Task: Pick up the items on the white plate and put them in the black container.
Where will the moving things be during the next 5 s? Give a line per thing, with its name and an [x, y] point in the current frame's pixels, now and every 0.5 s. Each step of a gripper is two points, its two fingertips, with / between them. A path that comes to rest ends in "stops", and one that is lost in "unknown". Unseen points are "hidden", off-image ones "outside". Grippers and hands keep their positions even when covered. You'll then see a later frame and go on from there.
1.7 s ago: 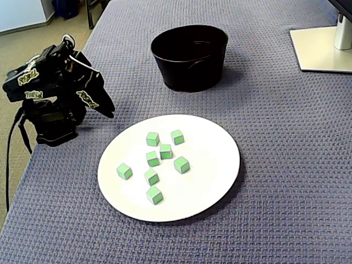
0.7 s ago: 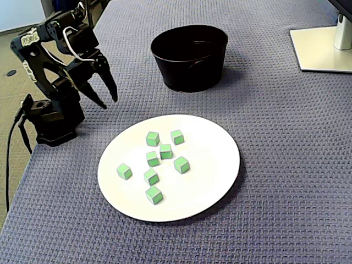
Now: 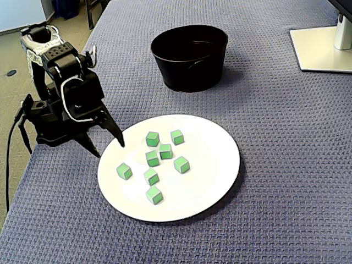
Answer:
gripper: [100, 159]/[113, 156] [111, 164]/[132, 154] [115, 171]/[135, 159] [112, 176]/[132, 164] [117, 183]/[135, 171] [119, 186]/[128, 181] [118, 184]/[120, 183] [129, 125]/[131, 123] outside [204, 27]/[204, 25] [189, 57]/[189, 55]

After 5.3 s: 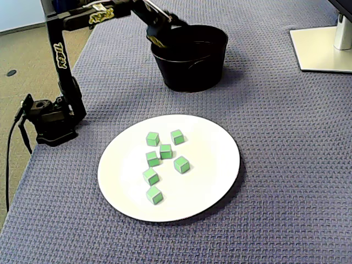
small green cube: [152, 139] [152, 139] [152, 139] [152, 139] [153, 139] [153, 139] [152, 141] hidden hidden [186, 17] [181, 39]
gripper: [185, 54]/[191, 41] [158, 34]/[168, 16] [135, 110]/[146, 96] [140, 139]/[151, 124] [149, 148]/[160, 134] [150, 153]/[157, 143] [153, 153]/[154, 151] [140, 114]/[142, 112] outside [188, 13]/[189, 11] [181, 52]/[181, 50]

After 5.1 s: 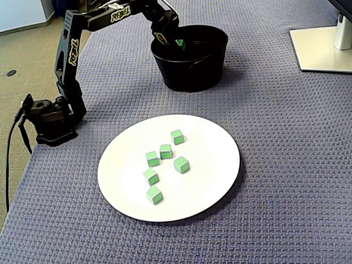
small green cube: [179, 45] [186, 58] stops
small green cube: [177, 137] [177, 137] [177, 137] [177, 137] [177, 137] [176, 138] [176, 138] [170, 120] hidden [181, 20] [180, 36]
gripper: [181, 52]/[181, 50] [177, 21]/[183, 8] [153, 65]/[169, 53] [156, 127]/[179, 121] [156, 146]/[178, 141] [163, 143]/[183, 137] [167, 146]/[180, 142] [168, 140]/[170, 140] [156, 25]/[157, 23] outside [176, 50]/[177, 49]

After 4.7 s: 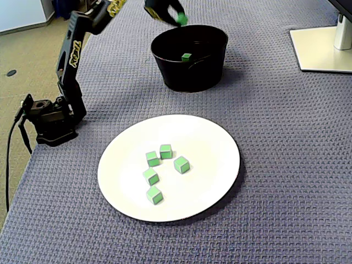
small green cube: [181, 20] [179, 46] [176, 62] stops
small green cube: [151, 177] [151, 177] [151, 177] [151, 177] [151, 177] [151, 177] [151, 177] [149, 178] [144, 177] [134, 78] [149, 13]
gripper: [179, 26]/[180, 25] [174, 55]/[175, 54] [173, 39]/[183, 28] [138, 67]/[161, 55] [118, 147]/[144, 137] [121, 187]/[147, 177] [135, 187]/[157, 176] [137, 189]/[151, 182] [138, 190]/[140, 189] [114, 112]/[117, 110] outside

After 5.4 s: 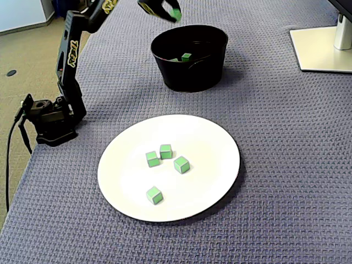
small green cube: [175, 15] [178, 40] hidden hidden hidden hidden hidden hidden hidden hidden hidden
small green cube: [181, 165] [181, 165] [181, 165] [181, 165] [181, 165] [181, 165] [179, 156] [167, 111] [156, 66] hidden hidden
gripper: [175, 25]/[176, 23] [176, 50]/[177, 49] [168, 26]/[185, 7] [134, 106]/[165, 92] [154, 172]/[182, 156] [167, 175]/[192, 159] [174, 178]/[192, 165] [175, 181]/[181, 177] [171, 172]/[173, 170] outside [185, 25]/[186, 24]

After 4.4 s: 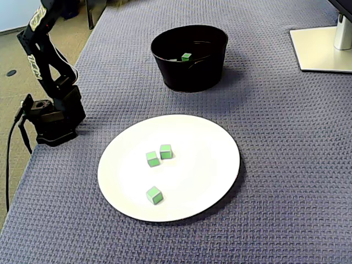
small green cube: hidden hidden [184, 48] [183, 61] stops
gripper: outside [182, 10]/[183, 8] [182, 56]/[187, 50] [162, 36]/[182, 16] [102, 138]/[132, 140] [103, 184]/[130, 194] [120, 192]/[149, 187] [135, 202]/[163, 192] [138, 207]/[162, 197] [139, 209]/[155, 202] [140, 208]/[142, 207]

